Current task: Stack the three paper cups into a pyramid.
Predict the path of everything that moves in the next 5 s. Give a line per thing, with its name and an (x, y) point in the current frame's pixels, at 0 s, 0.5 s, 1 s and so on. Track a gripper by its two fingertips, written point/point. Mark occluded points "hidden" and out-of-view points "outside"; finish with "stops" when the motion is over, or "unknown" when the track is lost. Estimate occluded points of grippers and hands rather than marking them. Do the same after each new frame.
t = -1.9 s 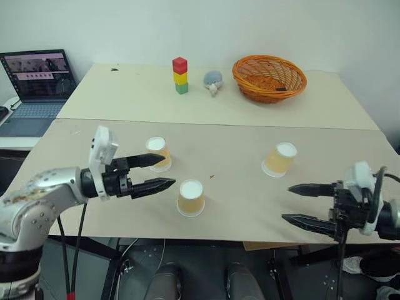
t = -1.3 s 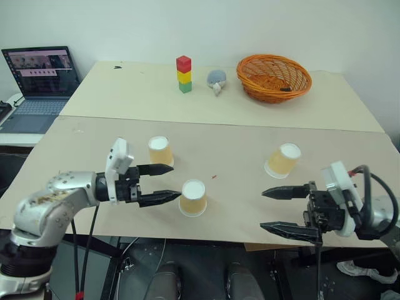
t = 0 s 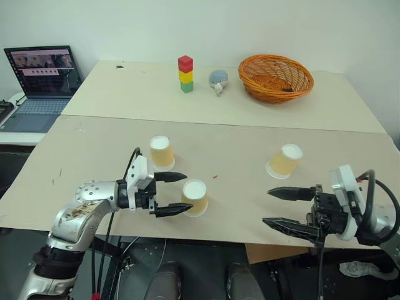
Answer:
yellow paper cup: (193, 198) (196, 191) (199, 181) (220, 173) (232, 170) (238, 169) stops
yellow paper cup: (162, 154) (162, 154) (162, 154) (162, 154) (162, 154) (162, 154) (162, 154) (162, 154) (162, 153) (163, 152) (171, 157)
pale green plate: hidden hidden hidden hidden hidden hidden hidden (301, 236) (321, 282) (328, 292) (335, 297)
left gripper: (188, 177)/(194, 206) (193, 170)/(201, 195) (199, 162)/(208, 183) (221, 154)/(231, 177) (236, 151)/(247, 175) (239, 135)/(251, 159) (209, 114)/(228, 136) (161, 120)/(185, 129) (154, 136)/(177, 141) (155, 138)/(176, 143) (164, 143)/(182, 151)
right gripper: (267, 193)/(262, 219) (268, 189)/(262, 216) (269, 186)/(261, 213) (269, 185)/(261, 212) (269, 186)/(261, 213) (288, 179)/(277, 203) (311, 172)/(297, 193) (308, 170)/(294, 190) stops

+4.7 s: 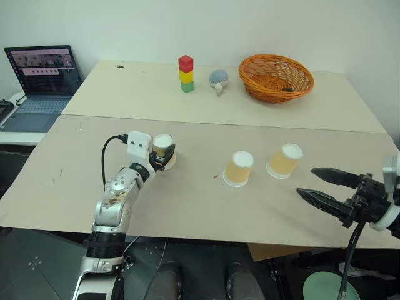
yellow paper cup: (164, 152) (178, 163) (194, 175) (202, 171) (209, 168) (212, 166) (210, 163) (209, 165) stops
pale green plate: (331, 296) (336, 297) (341, 299) (345, 296) (347, 295) (343, 295) (340, 291) (341, 290) (343, 290) stops
left gripper: (155, 139)/(175, 144) (173, 147)/(189, 159) (192, 157)/(204, 176) (200, 154)/(213, 173) (208, 152)/(221, 170) (210, 138)/(223, 157) (204, 127)/(219, 147) (202, 144)/(211, 170) (199, 161)/(203, 194) (199, 167)/(203, 200) (194, 162)/(201, 193)
right gripper: (310, 170)/(296, 189) (311, 169)/(296, 188) (311, 168)/(296, 187) (314, 170)/(299, 189) (317, 170)/(301, 189) (320, 168)/(303, 187) (325, 162)/(306, 181) (335, 153)/(313, 167) (345, 143)/(319, 154) (327, 144)/(304, 153) (304, 147)/(283, 157)

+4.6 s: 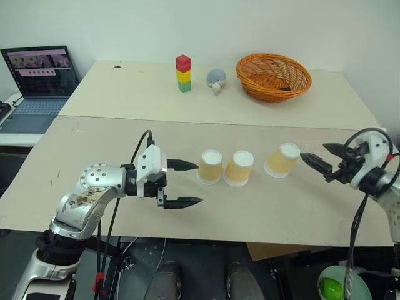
yellow paper cup: (283, 161) (283, 161) (279, 156) (273, 117) (237, 138) (228, 146) stops
pale green plate: (345, 289) (346, 288) (343, 285) (341, 279) (342, 282) hidden hidden hidden hidden hidden hidden
green toy pepper: (332, 289) (336, 296) (333, 289) (328, 282) (330, 287) hidden hidden hidden hidden hidden hidden
left gripper: (199, 167)/(204, 199) (193, 161)/(201, 191) (189, 157)/(198, 187) (173, 165)/(184, 192) (171, 164)/(183, 190) (172, 163)/(185, 189) (174, 163)/(186, 188) (174, 162)/(187, 187) (176, 159)/(189, 184) (149, 155)/(166, 167) (129, 152)/(149, 156)
right gripper: (323, 144)/(300, 154) (299, 148)/(279, 158) (291, 142)/(276, 151) (289, 98)/(273, 112) (248, 116)/(238, 137) (237, 123)/(229, 145) (236, 123)/(229, 144) (238, 124)/(231, 147) (251, 117)/(248, 139) (291, 133)/(279, 148) (317, 148)/(297, 158)

